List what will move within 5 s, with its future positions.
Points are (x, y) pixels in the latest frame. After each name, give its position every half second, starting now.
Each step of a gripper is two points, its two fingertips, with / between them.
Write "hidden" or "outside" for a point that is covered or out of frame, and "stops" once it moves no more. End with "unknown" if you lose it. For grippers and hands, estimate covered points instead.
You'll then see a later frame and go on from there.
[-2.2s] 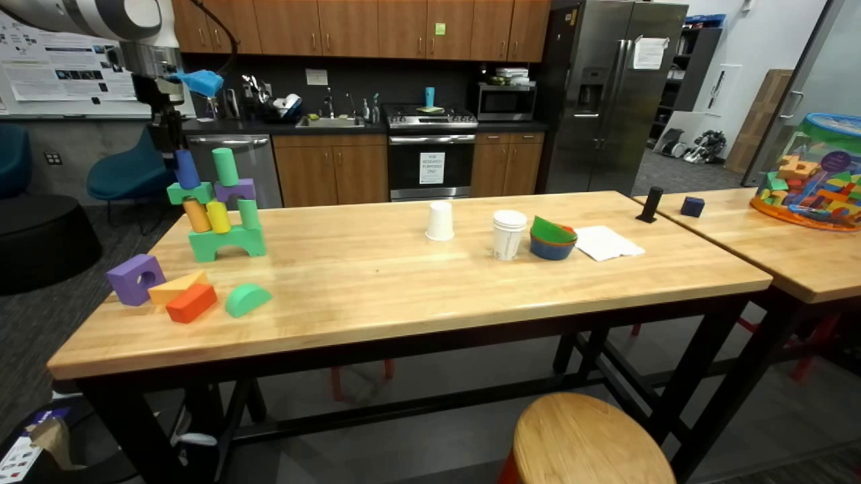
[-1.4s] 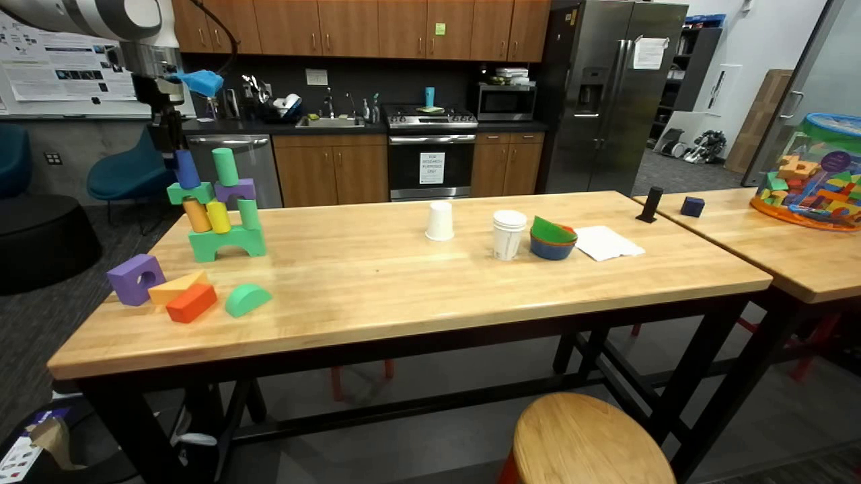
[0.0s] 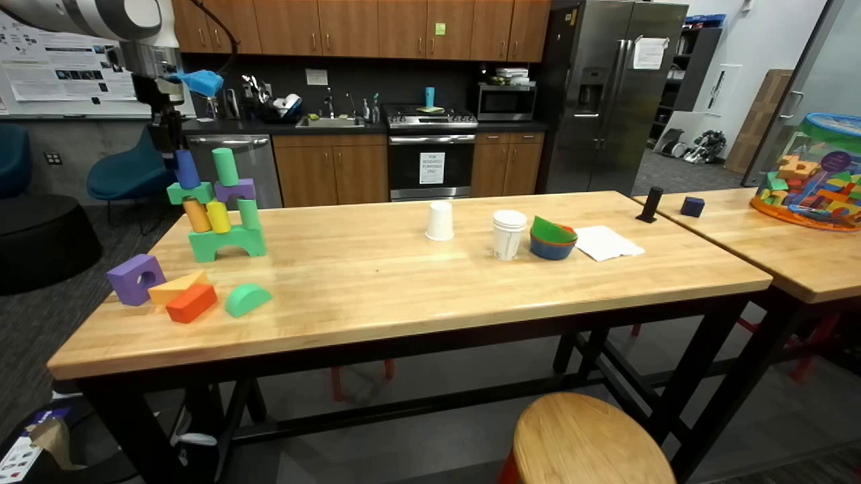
gripper: (178, 165)/(174, 170) (178, 165)/(174, 170) (178, 165)/(174, 170) (178, 165)/(174, 170) (179, 163)/(172, 171) (175, 150)/(166, 162) (175, 112)/(168, 125) (198, 98)/(190, 111) (247, 85)/(228, 103) (248, 84)/(228, 102) (253, 91)/(222, 108)

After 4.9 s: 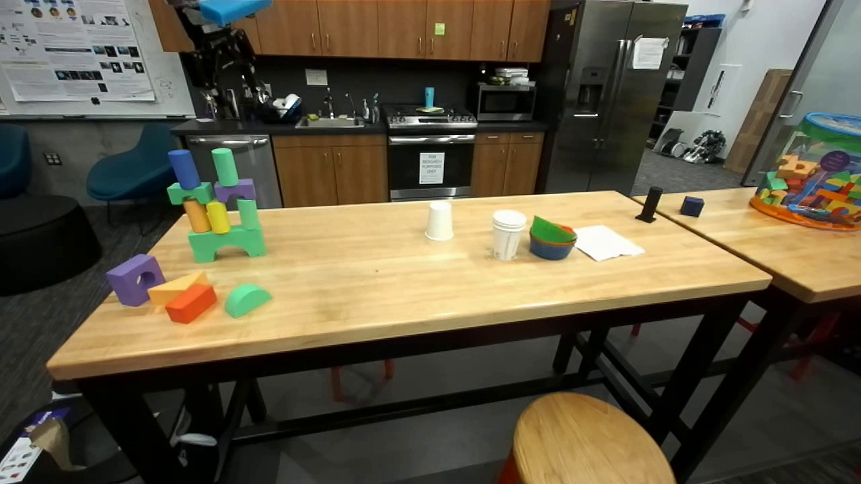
gripper: (253, 88)/(225, 106) (263, 96)/(225, 112) (264, 98)/(226, 113) (265, 104)/(224, 117) (266, 109)/(225, 118) (266, 110)/(225, 118) (268, 96)/(230, 102) (248, 95)/(201, 102) (241, 104)/(189, 112) (241, 109)/(189, 116) (233, 149)/(176, 156)

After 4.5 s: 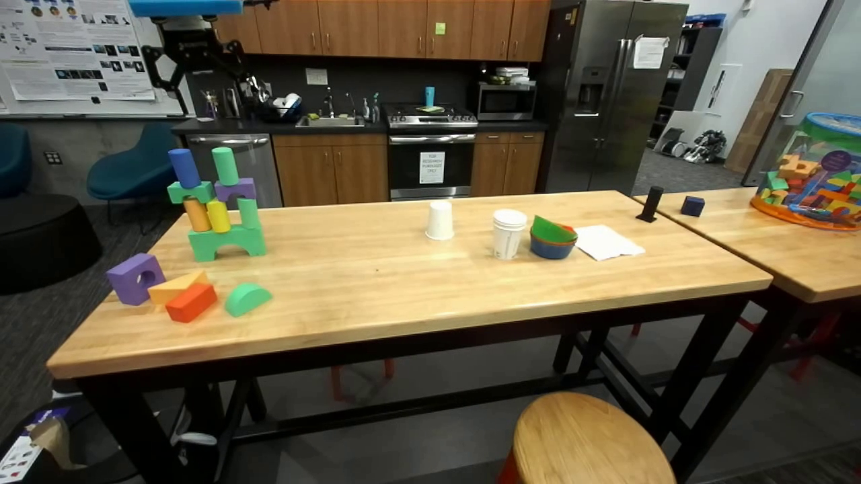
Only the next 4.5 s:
gripper: (241, 107)/(189, 115) (234, 146)/(179, 152) (211, 213)/(141, 223) (213, 208)/(143, 218) (221, 242)/(150, 247) (219, 272)/(150, 280) (173, 271)/(97, 280) (163, 273)/(86, 282) (118, 268)/(54, 269) (112, 270)/(49, 271)

